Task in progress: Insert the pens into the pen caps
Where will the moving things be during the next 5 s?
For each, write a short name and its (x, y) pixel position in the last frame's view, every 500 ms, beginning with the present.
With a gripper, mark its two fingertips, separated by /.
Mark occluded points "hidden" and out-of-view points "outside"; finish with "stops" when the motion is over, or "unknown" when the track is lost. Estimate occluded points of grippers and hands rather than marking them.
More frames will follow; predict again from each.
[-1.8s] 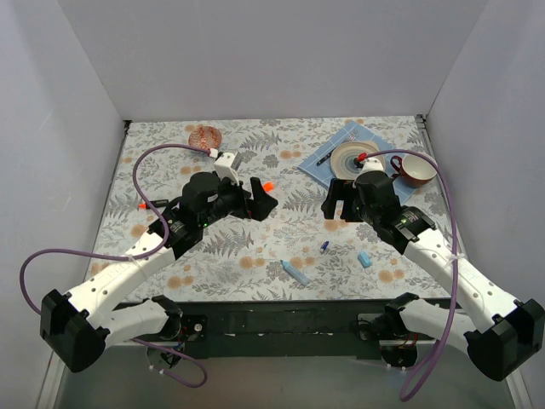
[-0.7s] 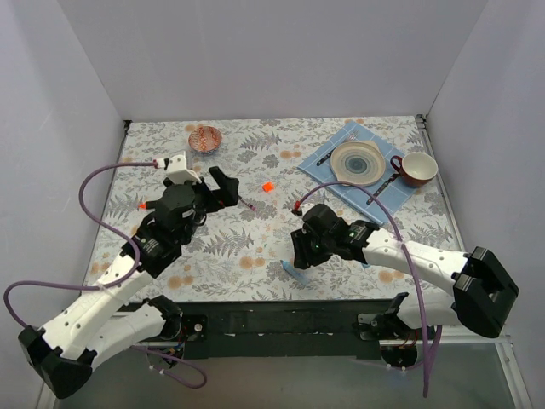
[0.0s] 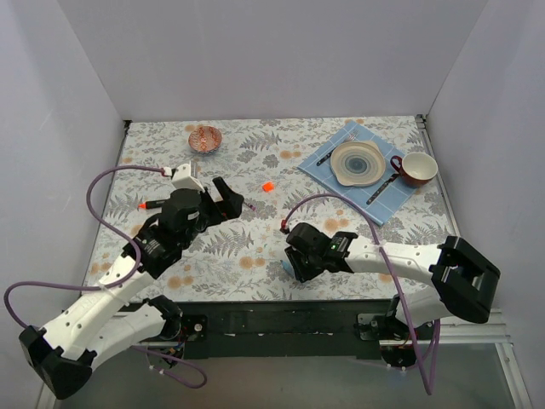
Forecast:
light blue highlighter: (295, 272) (295, 272) hidden (290, 251) (283, 245) (280, 245) (280, 246) (280, 255) (281, 267) stops
robot's left gripper: (213, 203)/(242, 196) (230, 238)/(253, 226) (238, 246)/(258, 232) (248, 249)/(264, 238) (266, 248)/(278, 242) (277, 248)/(281, 247) (280, 248)/(282, 248) (284, 259)/(285, 260) (283, 262)/(283, 264) stops
robot's right gripper: (297, 277)/(303, 273) (295, 280)/(300, 277) (294, 280)/(302, 275) (296, 269)/(301, 266) (282, 258)/(287, 256) (281, 262)/(286, 260) (277, 262)/(290, 255) (285, 248)/(293, 244) (280, 240)/(286, 237) (274, 248)/(276, 247) (273, 246)/(274, 245)

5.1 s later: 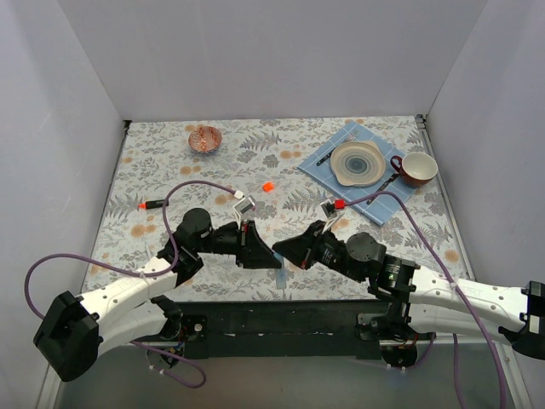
light blue highlighter: (280, 268) (280, 265) (281, 258) (284, 251) (286, 240) (284, 241) (284, 239) (286, 239) (275, 206) (249, 209) (247, 210)
robot's left gripper: (282, 263)/(282, 265) (282, 260)/(282, 262) (283, 255)/(283, 257) (287, 248)/(287, 251) (288, 240)/(288, 244) (291, 243)/(290, 246) (292, 245)/(292, 247) (294, 245)/(293, 246) (284, 207)/(286, 208) (254, 208)/(258, 210) (251, 210)/(255, 212)
robot's right gripper: (273, 245)/(274, 244) (282, 249)/(287, 244) (279, 273)/(284, 266) (281, 267)/(281, 267) (282, 257)/(282, 257) (279, 258)/(279, 257) (279, 256)/(279, 256) (279, 256)/(281, 254) (298, 263)/(310, 265) (352, 223)/(362, 236) (369, 246)/(378, 265)

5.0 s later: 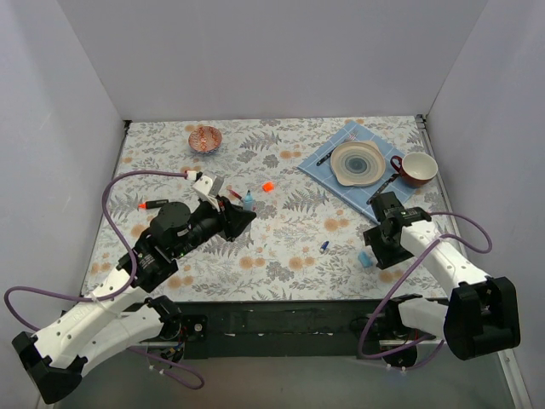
light blue highlighter: (247, 210) (245, 210) (246, 210) (240, 214) (235, 215) (230, 211) (225, 209) (223, 209) (226, 209) (227, 209) (233, 210)
light blue highlighter cap: (364, 260) (364, 260) (361, 255) hidden hidden hidden (288, 222) (289, 222) (290, 222) (290, 222) (293, 219)
robot's left gripper: (251, 210)/(255, 212) (249, 209)/(254, 211) (250, 209)/(254, 211) (246, 209)/(250, 211) (240, 209)/(244, 212) (236, 207)/(240, 209) (231, 205)/(235, 208) (229, 204)/(233, 207) (231, 205)/(235, 207) stops
robot's right gripper: (369, 246)/(378, 265) (363, 251)/(374, 269) (360, 251)/(369, 263) (319, 201)/(332, 201) (287, 240)/(293, 229) (291, 247)/(296, 235) (285, 225)/(297, 211) (285, 211)/(301, 203) (283, 217)/(292, 210) (285, 224)/(292, 219) (290, 220)/(290, 220)

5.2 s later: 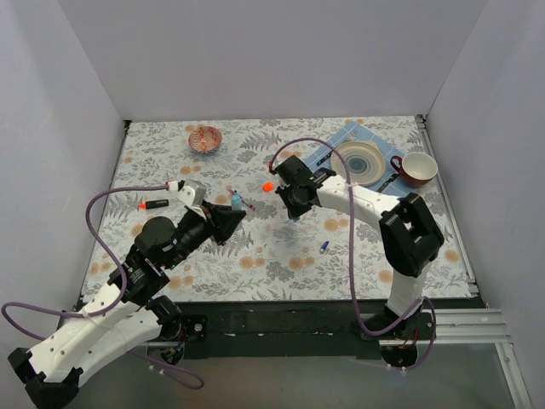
light blue highlighter: (237, 210) (250, 221) (250, 220) (250, 221) (251, 223) (253, 223) (256, 224) (258, 224) (255, 221) (247, 202) (228, 158)
light blue highlighter cap: (295, 216) (279, 165) (262, 182) (257, 190) (253, 200) (256, 203) (259, 205) (261, 207) (259, 205) (247, 189) (221, 147)
robot's left gripper: (241, 208)/(245, 210) (254, 218)/(258, 220) (254, 218)/(258, 220) (254, 218)/(258, 221) (255, 221)/(259, 224) (256, 222)/(260, 224) (260, 223)/(264, 225) (260, 223)/(264, 225) (257, 220)/(261, 223) (253, 218)/(257, 220) (235, 155)/(240, 157)
robot's right gripper: (293, 214)/(294, 214) (278, 163)/(279, 163) (259, 181)/(261, 180) (252, 186)/(254, 185) (249, 201)/(251, 200) (253, 205)/(255, 204) (257, 208)/(259, 208) (258, 210)/(261, 210) (255, 209)/(258, 208) (251, 207)/(253, 207) (231, 269)/(231, 269)

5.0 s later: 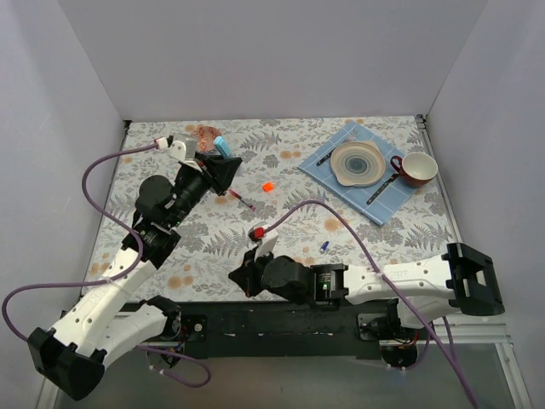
light blue highlighter: (227, 156) (242, 189) (252, 223) (253, 232) (272, 230) (290, 236) (287, 246) (281, 247) stops
light blue highlighter cap: (221, 145) (236, 176) (249, 206) (252, 215) (271, 212) (288, 219) (284, 231) (277, 234) stops
robot's left gripper: (235, 155)/(240, 157) (252, 191)/(255, 195) (261, 225)/(262, 229) (261, 236)/(262, 241) (253, 221)/(263, 245) (216, 198)/(243, 203) (188, 199)/(220, 193) (173, 208)/(204, 196) (129, 235)/(150, 214) (127, 245)/(144, 225) (136, 248)/(152, 230)
robot's right gripper: (229, 273)/(229, 273) (249, 241)/(262, 232) (255, 225)/(269, 211) (246, 221)/(247, 221) (267, 204)/(270, 202) (290, 231)/(292, 230) (284, 232)/(290, 232) (286, 220)/(298, 219) (287, 225)/(296, 222) (284, 227)/(292, 225) (288, 225)/(296, 223)

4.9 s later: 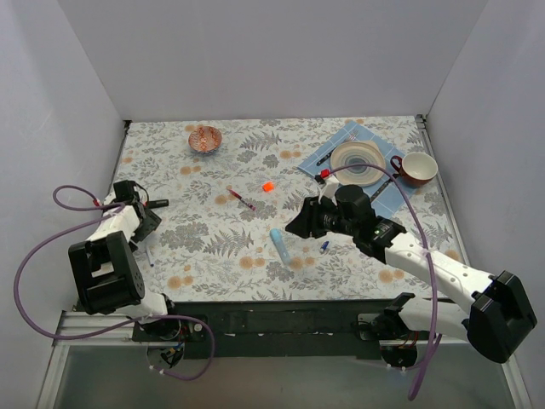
thin white pen: (148, 253) (148, 253) (148, 253) (158, 250) (159, 234) (213, 205) (238, 212) (244, 215) (251, 219) hidden hidden
robot's left gripper: (135, 248)/(151, 230) (141, 245)/(153, 230) (143, 248)/(153, 235) (147, 245)/(148, 243) (146, 230)/(147, 229) (197, 190)/(198, 189) (230, 199)/(231, 198) (238, 200)/(239, 199) (241, 201)/(250, 199) (257, 207)/(260, 207) (266, 208)/(269, 209)
robot's right gripper: (286, 227)/(294, 225) (288, 222)/(296, 221) (287, 221)/(295, 220) (291, 224)/(298, 223) (290, 225)/(299, 222) (267, 230)/(276, 225) (245, 230)/(254, 223) (241, 234)/(247, 229) (248, 227)/(248, 227) (244, 221)/(244, 221) (252, 221)/(252, 221)

